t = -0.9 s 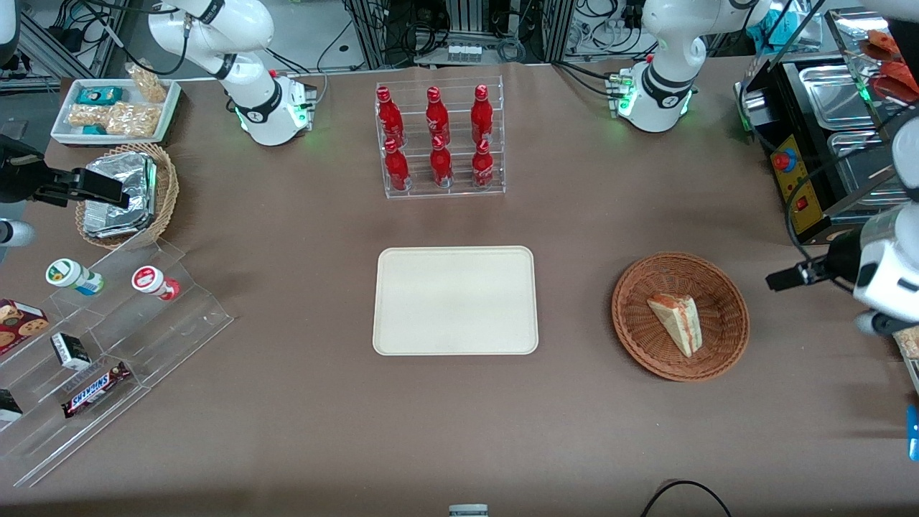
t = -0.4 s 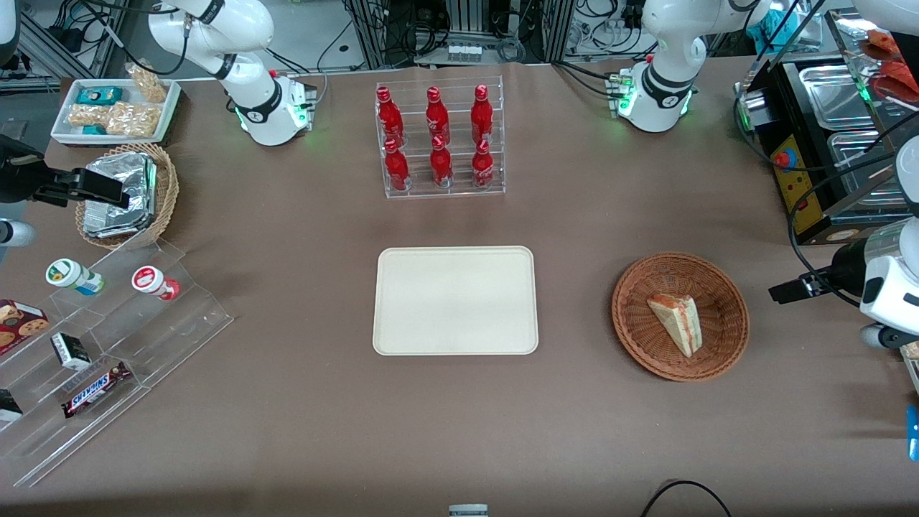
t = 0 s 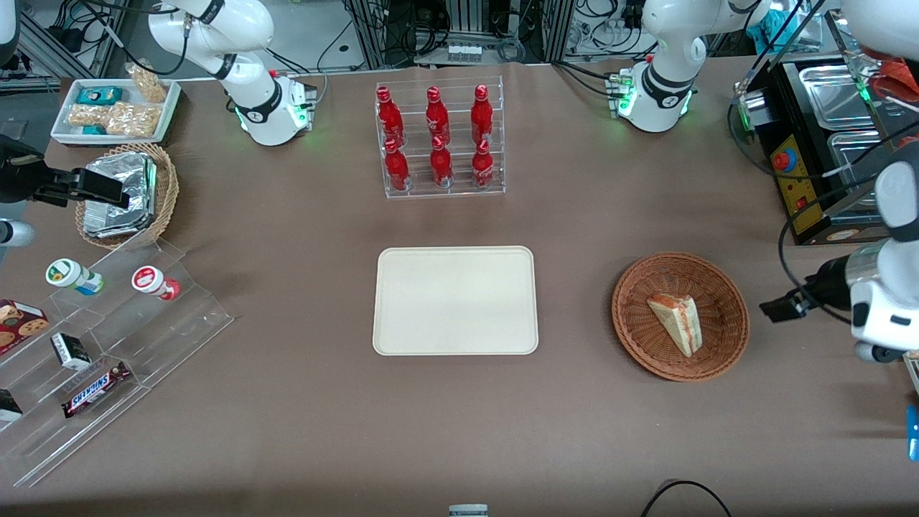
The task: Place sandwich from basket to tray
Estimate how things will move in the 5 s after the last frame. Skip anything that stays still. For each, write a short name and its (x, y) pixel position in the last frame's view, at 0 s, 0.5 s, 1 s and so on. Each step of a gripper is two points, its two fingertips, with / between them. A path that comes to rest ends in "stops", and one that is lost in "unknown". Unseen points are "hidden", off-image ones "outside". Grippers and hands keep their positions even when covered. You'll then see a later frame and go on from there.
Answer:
triangular sandwich: (678, 322) (678, 322) (678, 322) (678, 322) (678, 322) (682, 324) (689, 328) (621, 322) (513, 311) hidden hidden
gripper: (766, 308)/(807, 283) (728, 342)/(754, 306) (685, 334)/(711, 300) (674, 331)/(701, 300) (667, 330)/(693, 301) (661, 324)/(681, 300) (684, 318)/(690, 311) (613, 310)/(620, 306) (498, 293)/(506, 291) (456, 282)/(467, 280) (447, 285)/(467, 280)

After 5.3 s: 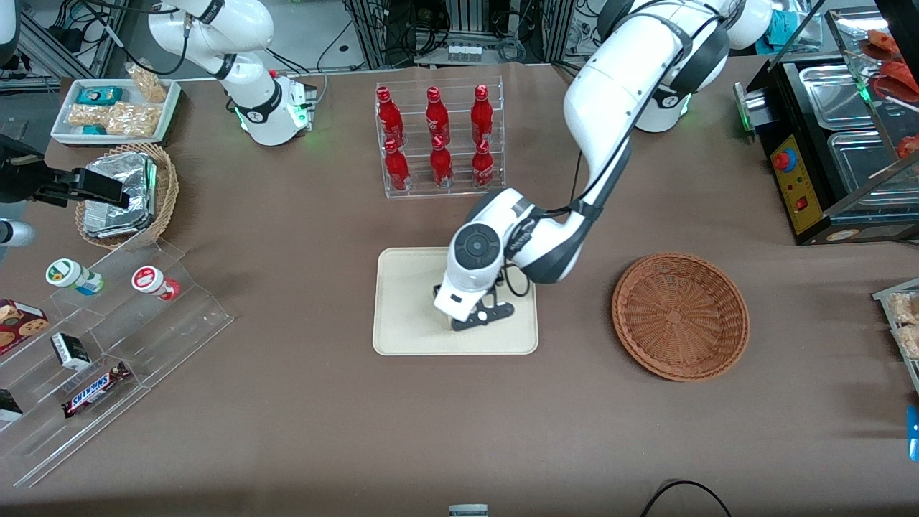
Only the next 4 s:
gripper: (450, 299)/(484, 289) (540, 318)/(581, 296) (701, 293)/(746, 270) (721, 284)/(766, 262) (751, 249)/(798, 226) (763, 199)/(812, 175) (745, 196)/(795, 174) (747, 204)/(801, 184) (736, 202)/(794, 192)

